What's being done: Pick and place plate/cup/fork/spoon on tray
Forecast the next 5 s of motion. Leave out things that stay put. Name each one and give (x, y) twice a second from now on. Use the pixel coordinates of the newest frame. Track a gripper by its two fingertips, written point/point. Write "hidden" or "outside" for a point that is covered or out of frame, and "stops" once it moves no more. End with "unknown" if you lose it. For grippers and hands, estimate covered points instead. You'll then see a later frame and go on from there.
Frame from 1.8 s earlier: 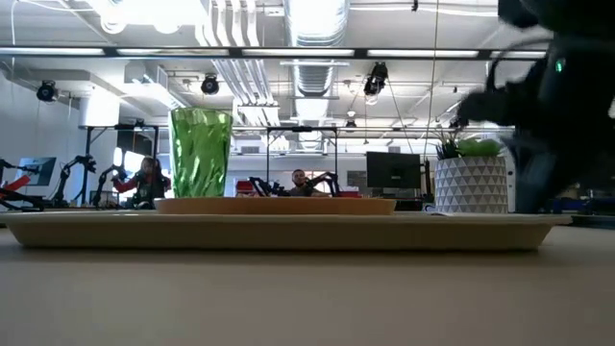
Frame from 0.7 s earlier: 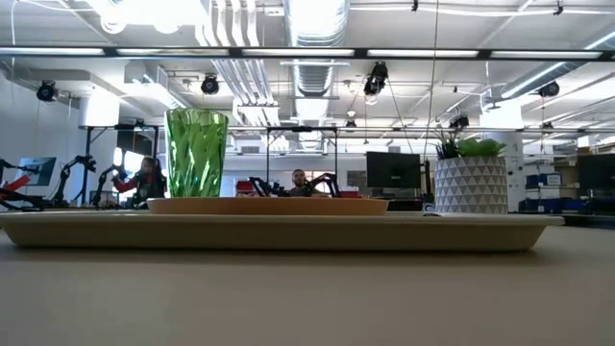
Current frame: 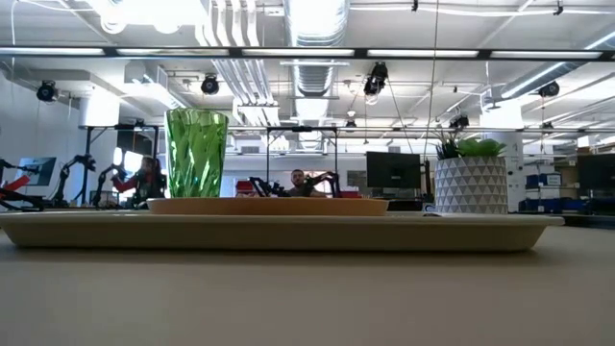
left gripper: outside outside outside outside outside outside outside outside (84, 32)/(79, 38) (114, 55)/(112, 59) (125, 64)/(123, 68)
right gripper: outside outside outside outside outside outside outside outside (517, 50)/(520, 44) (494, 79)/(496, 75) (494, 84)/(495, 79)

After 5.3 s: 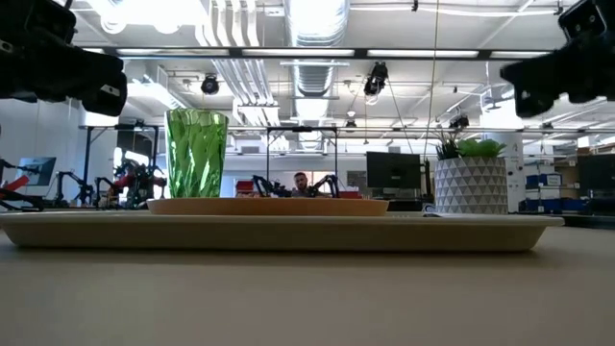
right gripper: (501, 75)/(502, 69) (484, 73)/(486, 68) (483, 79)/(485, 74) (482, 85)/(484, 80) (480, 91)/(482, 86) stops

